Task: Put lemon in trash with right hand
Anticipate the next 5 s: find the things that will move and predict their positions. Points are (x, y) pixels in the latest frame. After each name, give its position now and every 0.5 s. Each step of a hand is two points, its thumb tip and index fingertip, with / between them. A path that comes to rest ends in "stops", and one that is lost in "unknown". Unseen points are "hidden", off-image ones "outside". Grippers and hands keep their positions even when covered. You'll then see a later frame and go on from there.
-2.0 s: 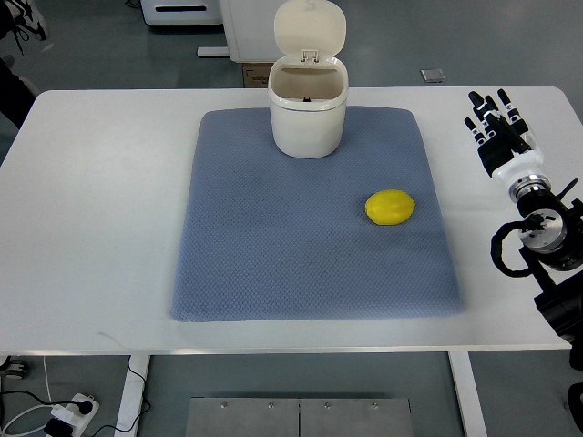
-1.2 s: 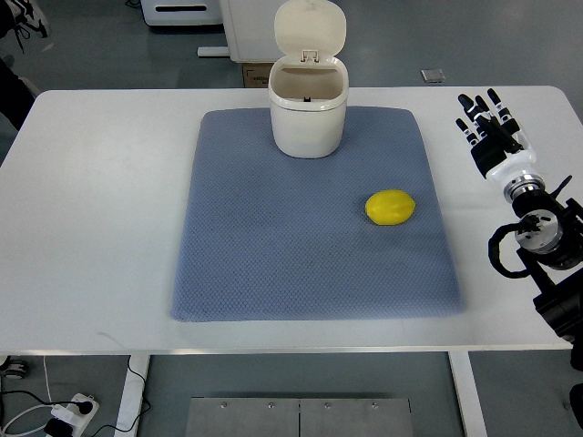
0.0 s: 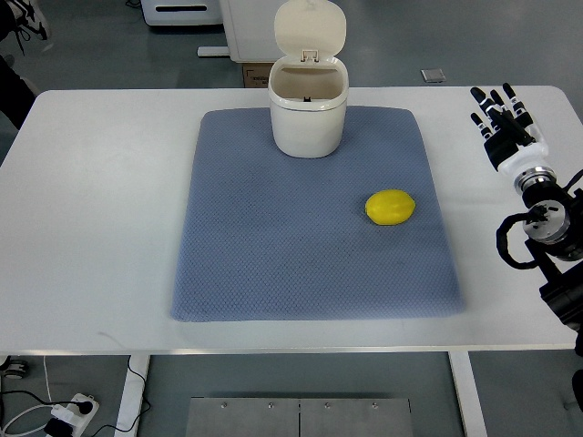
yellow lemon: (390, 208) (390, 208) (390, 208) (390, 208) (390, 208) (390, 208) (390, 208) (392, 192) (396, 148) (397, 82) (364, 46)
black and white robot hand: (474, 89)/(506, 85) (458, 105)/(489, 88) (422, 136)/(453, 97) (401, 165)/(424, 108) (390, 196)/(405, 129) (390, 213)/(400, 148) (389, 222)/(393, 165) (392, 203)/(390, 169) (395, 156)/(394, 126) (393, 90)/(394, 58) (356, 54)/(358, 22)

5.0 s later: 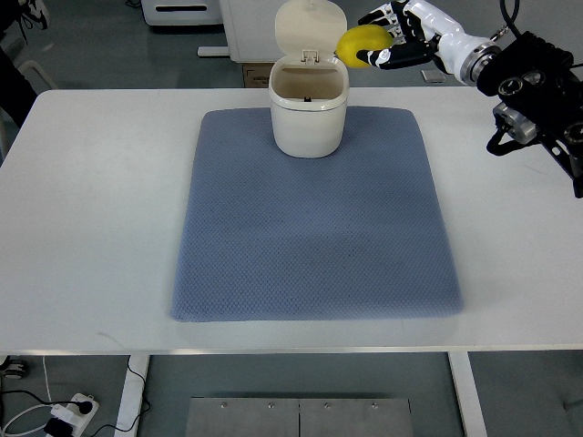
yellow lemon: (364, 46) (341, 38) (325, 50) (325, 60) (322, 73) (314, 92) (305, 107) hidden hidden hidden hidden
black and white robot hand: (357, 55)/(359, 22) (331, 48)/(335, 15) (315, 60)/(319, 27) (315, 70)/(319, 38) (320, 80)/(325, 39) (331, 90)/(342, 29) (350, 95)/(368, 18) (397, 77)/(433, 19) (437, 71)/(483, 48) (468, 85)/(511, 77) (469, 95)/(514, 89)

